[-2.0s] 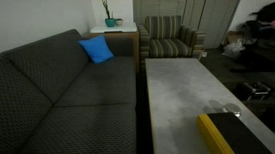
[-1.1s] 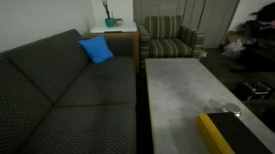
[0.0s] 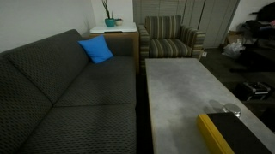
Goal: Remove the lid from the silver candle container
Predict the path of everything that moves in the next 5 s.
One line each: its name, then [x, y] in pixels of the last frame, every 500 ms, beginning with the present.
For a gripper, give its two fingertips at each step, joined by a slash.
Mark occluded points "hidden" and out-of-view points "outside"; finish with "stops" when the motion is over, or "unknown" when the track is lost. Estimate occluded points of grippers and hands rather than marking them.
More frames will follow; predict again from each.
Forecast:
gripper: outside outside outside outside outside outside outside outside outside outside/[264, 79] [261, 91]/[242, 91]

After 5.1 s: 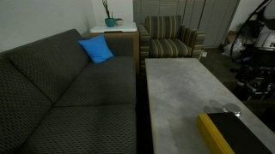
silver candle lid: [232, 109] [232, 109] [232, 109] [232, 109] [232, 109] [232, 109] [231, 108] [231, 107] [230, 107] [228, 104] [232, 106]
silver candle container: [232, 112] [232, 112] [232, 112] [232, 112] [232, 112] [232, 112] [231, 112] [231, 111] [230, 111] [227, 108] [227, 108]
gripper: [260, 91]/[241, 91] [257, 90]/[239, 90] [251, 96]/[234, 97] [245, 102]/[229, 103] [241, 106]/[225, 107] [239, 107]/[223, 108] [238, 110]/[224, 110] [236, 109]/[225, 109] [236, 108]/[224, 109] [233, 105]/[222, 106] [237, 105]/[226, 106]

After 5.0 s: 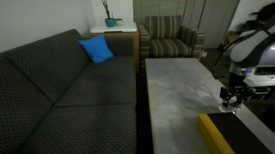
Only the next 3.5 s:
silver candle lid: [232, 106] [247, 112] [249, 116] [251, 119] [252, 122] [250, 122] [249, 124] [248, 126]
gripper: [237, 105]/[226, 106] [251, 111]/[239, 112] [261, 120]/[247, 120] [260, 120]/[245, 119] [256, 124]/[241, 122] [254, 123]/[240, 122] [257, 122]/[236, 120] [257, 117]/[236, 115]

